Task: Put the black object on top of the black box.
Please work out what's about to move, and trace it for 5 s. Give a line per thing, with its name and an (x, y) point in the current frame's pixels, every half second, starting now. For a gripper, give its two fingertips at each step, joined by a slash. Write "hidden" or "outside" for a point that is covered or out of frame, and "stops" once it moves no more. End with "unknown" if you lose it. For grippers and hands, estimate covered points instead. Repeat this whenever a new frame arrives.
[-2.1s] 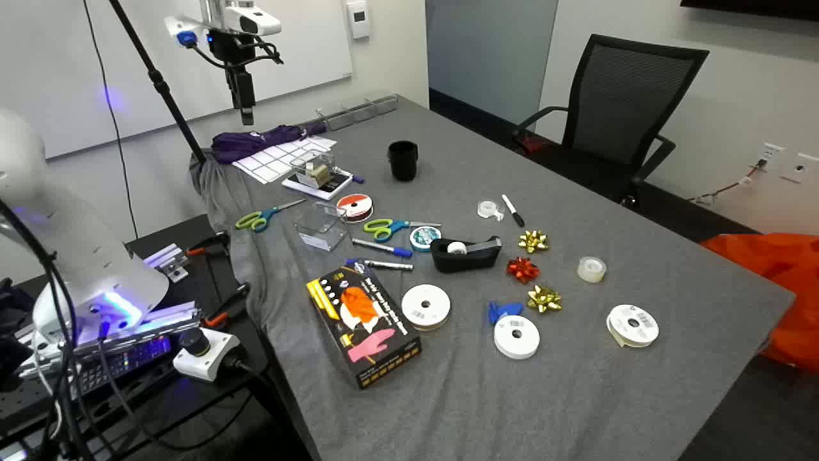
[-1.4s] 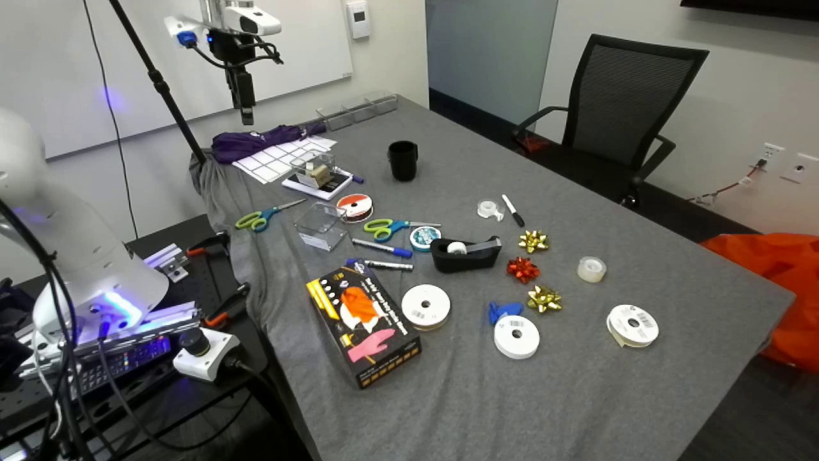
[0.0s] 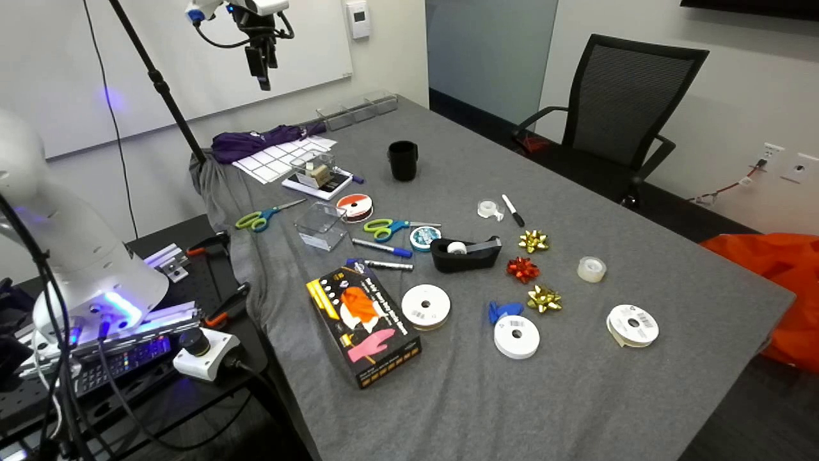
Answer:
gripper: (267, 88)/(273, 68) (299, 91)/(308, 71) (327, 87)/(339, 69) (334, 81)/(346, 64) (353, 94)/(362, 76) (392, 131)/(392, 112) (430, 141)/(418, 124) (432, 141)/(419, 124) (429, 187)/(422, 163) (427, 220)/(426, 195) (435, 237)/(434, 212)

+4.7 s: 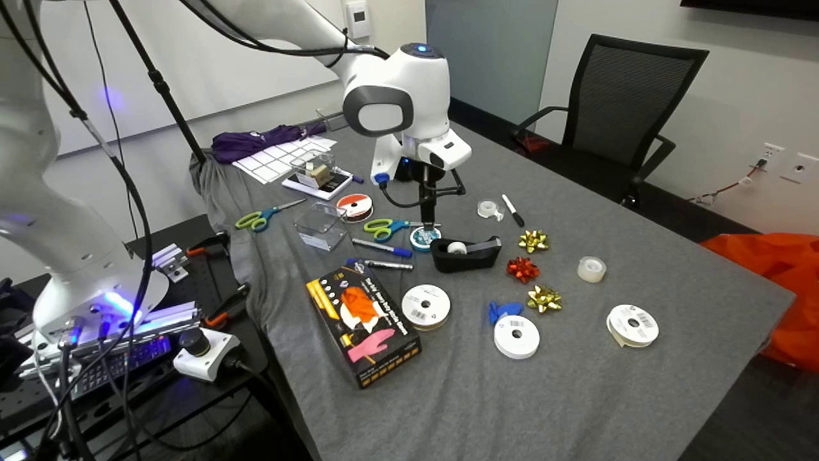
black tape dispenser: (465, 255) (465, 255) (465, 255) (465, 255) (465, 254) (465, 253) (464, 251) (460, 250) (446, 249) (422, 246) (393, 248)
gripper: (430, 229)/(429, 204) (439, 244)/(439, 219) (444, 250)/(445, 225) (449, 258)/(449, 232) (452, 265)/(451, 240) (452, 262)/(449, 236) (453, 264)/(451, 245) (449, 263)/(447, 244) (438, 261)/(433, 242) (416, 264)/(404, 246) (394, 262)/(377, 245)

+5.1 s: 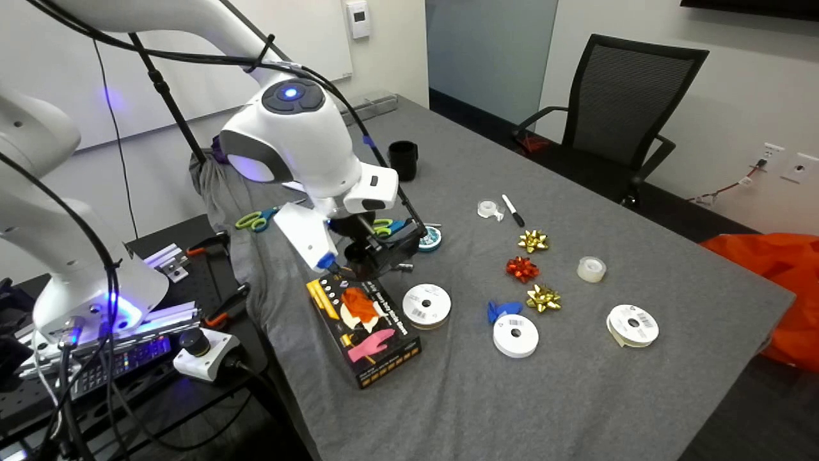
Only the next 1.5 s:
black tape dispenser: (384, 254) (354, 277) (347, 283) (347, 283)
gripper: (384, 269)/(367, 251) (351, 298)/(335, 277) (350, 301)/(327, 273) (351, 283)/(328, 257)

